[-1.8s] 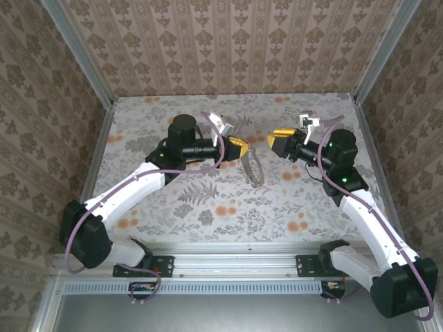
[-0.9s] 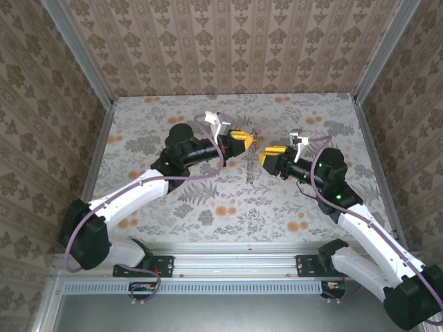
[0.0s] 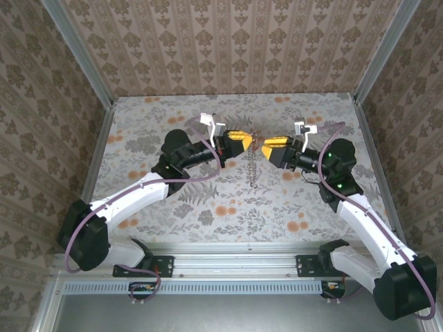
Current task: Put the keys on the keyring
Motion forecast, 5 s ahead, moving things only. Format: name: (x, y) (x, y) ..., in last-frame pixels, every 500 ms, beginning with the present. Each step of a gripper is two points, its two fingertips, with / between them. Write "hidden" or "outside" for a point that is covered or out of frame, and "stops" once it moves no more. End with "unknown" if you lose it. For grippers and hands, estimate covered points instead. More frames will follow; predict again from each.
key with red tag: (256, 145) (258, 147) (258, 148) (259, 152) (259, 156) (258, 159) (255, 160) (254, 161) (258, 157) (257, 155) (256, 152)
robot's right gripper: (263, 148)/(265, 142) (260, 147)/(262, 141) (259, 147)/(260, 144) (259, 149)/(260, 145) (259, 149)/(259, 148) (257, 152)/(257, 152) (254, 154)/(254, 154) (253, 155)/(253, 155) (259, 154)/(260, 152) (264, 146)/(265, 143) (258, 142)/(259, 140)

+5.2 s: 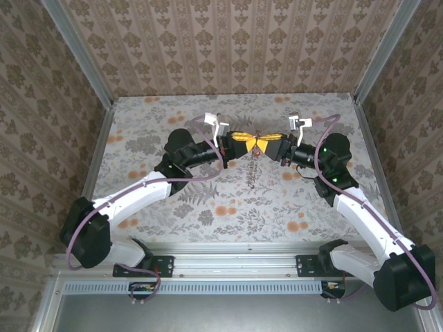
metal keyring plate with small rings: (254, 160) (253, 160) (253, 162) (253, 169) (250, 172) (249, 172) (250, 173) (252, 175) (252, 174) (250, 176) (249, 178)
key with red tag: (256, 151) (258, 152) (257, 154) (259, 163) (259, 165) (259, 165) (258, 165) (259, 165) (259, 166) stops
robot's left gripper: (255, 140)/(255, 141) (255, 141)/(256, 141) (251, 137)/(253, 141) (241, 134)/(244, 141) (250, 143)/(251, 149) (253, 146)/(254, 152) (255, 150)/(256, 154) stops
robot's right gripper: (258, 142)/(258, 140) (258, 140)/(258, 140) (258, 144)/(258, 143) (259, 149)/(259, 148) (257, 153)/(257, 153) stops

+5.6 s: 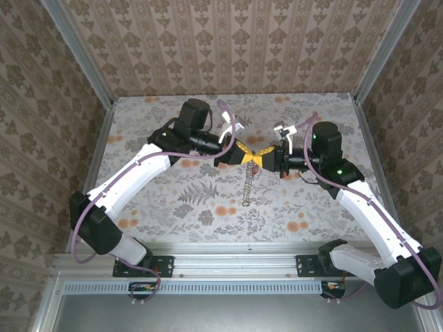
metal keyring plate with small rings: (248, 180) (250, 176) (252, 163) (254, 158) (259, 159) (255, 156) stops
key with red tag: (255, 169) (255, 167) (258, 158) (260, 152) (260, 147) (260, 145) (261, 144) (261, 147) (260, 151) (260, 155) (263, 146)
robot's left gripper: (252, 159)/(252, 159) (253, 155)/(253, 155) (254, 146)/(254, 146) (255, 137)/(255, 138) stops
robot's right gripper: (254, 157)/(254, 157) (257, 151)/(260, 147) (269, 142)/(273, 139) (268, 149)/(271, 146) (262, 151)/(264, 147) (257, 149)/(260, 146) (257, 149)/(257, 149) (256, 149)/(256, 149) (254, 150)/(254, 150) (260, 150)/(260, 150) (262, 151)/(262, 151)

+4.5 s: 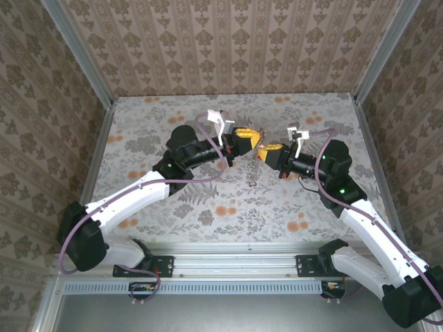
key with red tag: (260, 155) (263, 146) (265, 141) (267, 139) (267, 137) (266, 141) (265, 142) (266, 138) (267, 134) (267, 133) (261, 132)
robot's right gripper: (260, 150)/(260, 150) (261, 151)/(262, 151) (264, 146)/(264, 146) (267, 141)/(267, 141) (267, 139)/(267, 139) (266, 145)/(266, 145) (264, 146)/(265, 146) (266, 141)/(266, 141) (266, 140)/(267, 140) (266, 138)/(266, 137) (263, 134)/(263, 133)

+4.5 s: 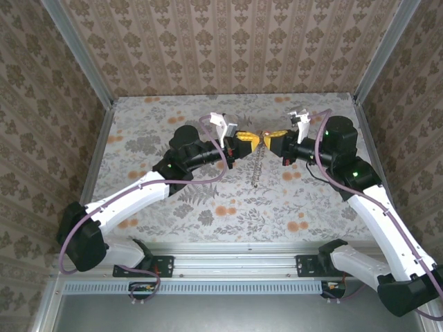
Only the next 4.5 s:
metal keyring plate with small rings: (258, 160) (255, 155) (252, 149) (238, 139) (229, 140) (230, 158) (230, 167) stops
key with red tag: (267, 133) (261, 132) (256, 131) (242, 129) (234, 143) (237, 178) (235, 193) stops
robot's left gripper: (258, 140)/(258, 140) (250, 138)/(254, 142) (224, 133)/(229, 137) (207, 136)/(213, 139) (204, 138)/(209, 142) (207, 142)/(213, 145) (209, 142)/(214, 145) (196, 142)/(218, 151) (137, 151)/(166, 153) (129, 165)/(155, 164)
robot's right gripper: (266, 137)/(266, 137) (263, 134)/(263, 133) (256, 134)/(257, 134) (239, 117)/(240, 117) (229, 159)/(229, 159) (236, 182)/(237, 182) (235, 196)/(241, 196) (251, 178)/(269, 179) (299, 141)/(324, 149) (308, 153)/(334, 158)

